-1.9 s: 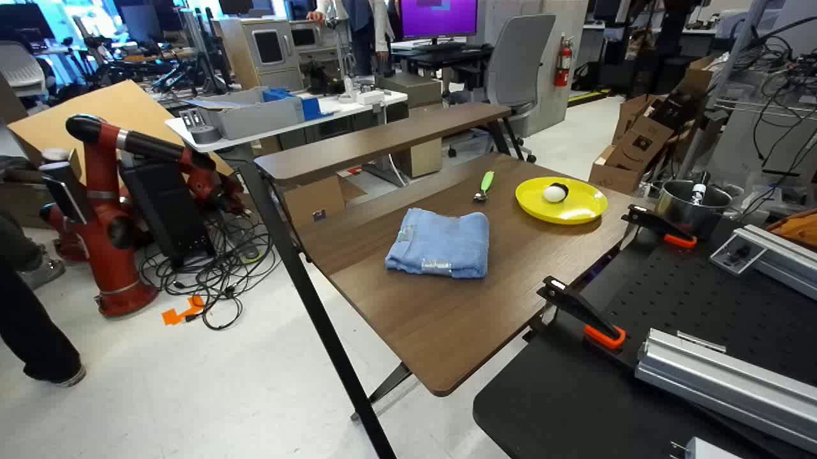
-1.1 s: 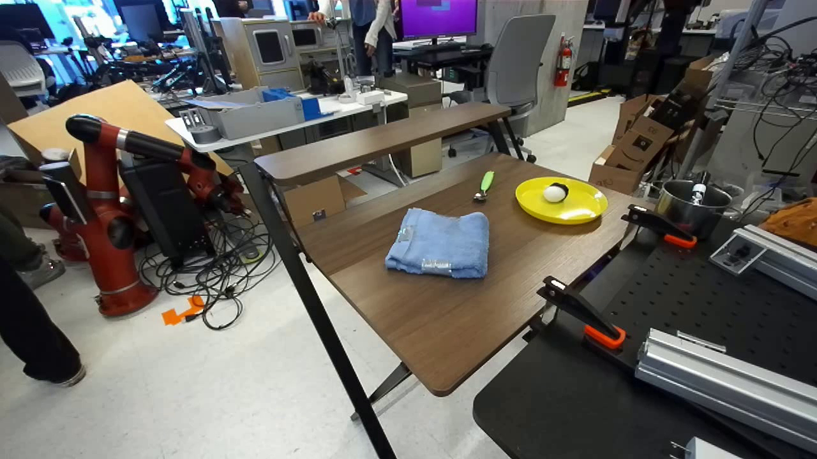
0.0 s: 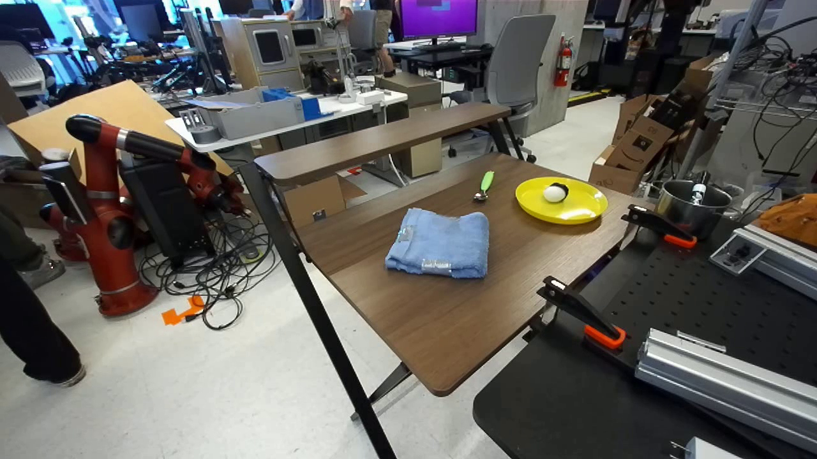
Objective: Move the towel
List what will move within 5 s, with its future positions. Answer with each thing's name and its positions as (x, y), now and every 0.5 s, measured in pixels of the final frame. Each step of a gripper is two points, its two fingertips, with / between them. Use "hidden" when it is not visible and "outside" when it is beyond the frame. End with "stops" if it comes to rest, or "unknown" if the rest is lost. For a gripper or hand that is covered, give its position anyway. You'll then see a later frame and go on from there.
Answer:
gripper: (665, 50)/(617, 63) (665, 50)/(617, 63) (665, 50)/(617, 63) (665, 50)/(617, 63) (665, 50)/(617, 63) (627, 64)/(577, 77) (546, 100)/(496, 110) (481, 124)/(432, 132) (445, 151)/(399, 160) (430, 179)/(386, 191) (427, 207)/(385, 222)

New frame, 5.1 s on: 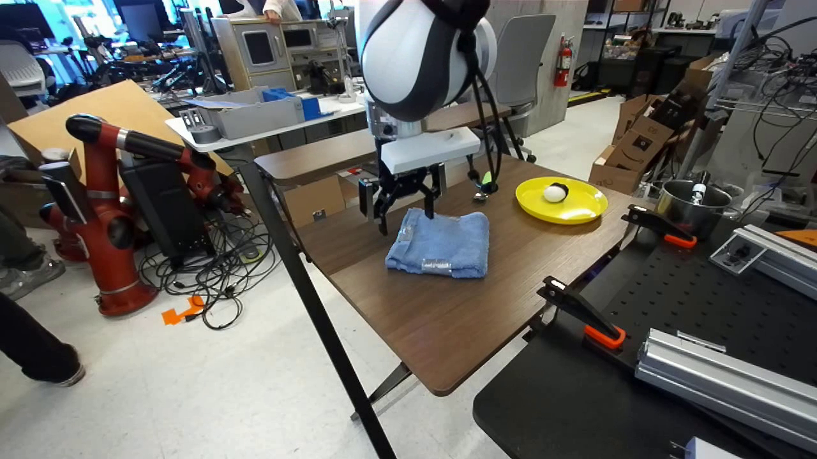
folded blue towel: (439, 244) (441, 245) (444, 246) (450, 246) (470, 241) (491, 236) (507, 230) (520, 223) stops
yellow plate: (562, 200) (562, 200) (562, 200) (562, 200) (563, 199) (565, 198) (568, 195) (572, 189) stops
gripper: (428, 216)/(386, 232) (433, 241)/(393, 258) (436, 244)/(396, 262) (442, 252)/(403, 271) (449, 254)/(409, 272) (482, 246)/(442, 257) (506, 230)/(466, 231) (521, 225)/(481, 221) (515, 223)/(475, 218) (512, 199)/(469, 195) (540, 170)/(492, 165)

